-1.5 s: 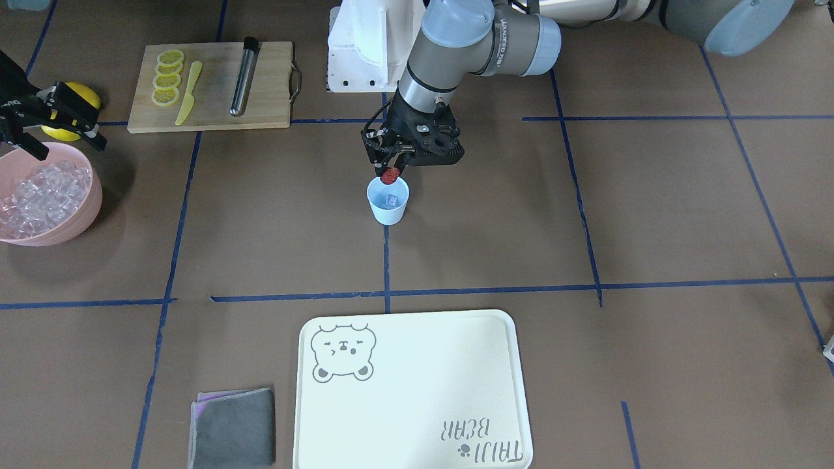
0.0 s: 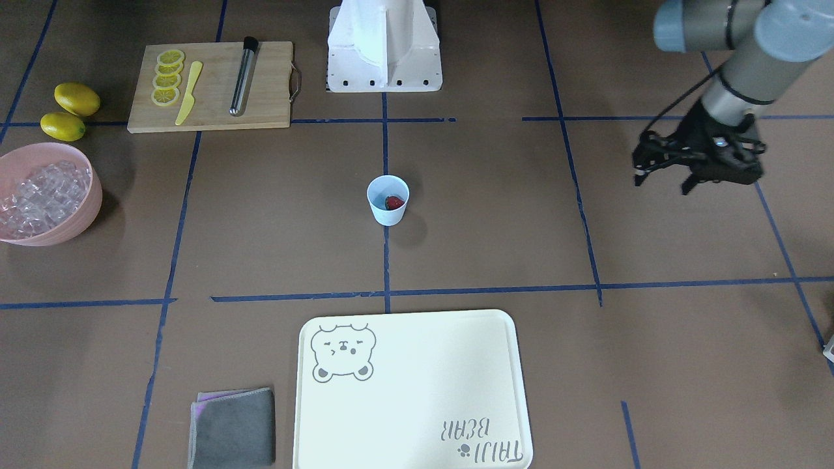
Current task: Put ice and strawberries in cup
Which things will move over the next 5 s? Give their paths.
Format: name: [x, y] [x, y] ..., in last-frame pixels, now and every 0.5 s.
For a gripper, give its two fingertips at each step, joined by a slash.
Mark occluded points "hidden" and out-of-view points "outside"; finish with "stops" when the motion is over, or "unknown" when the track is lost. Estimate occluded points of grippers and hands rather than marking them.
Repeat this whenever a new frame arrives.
robot's left gripper: [676, 191]/[635, 184] outside/[832, 146] outside outside outside outside outside outside outside outside outside

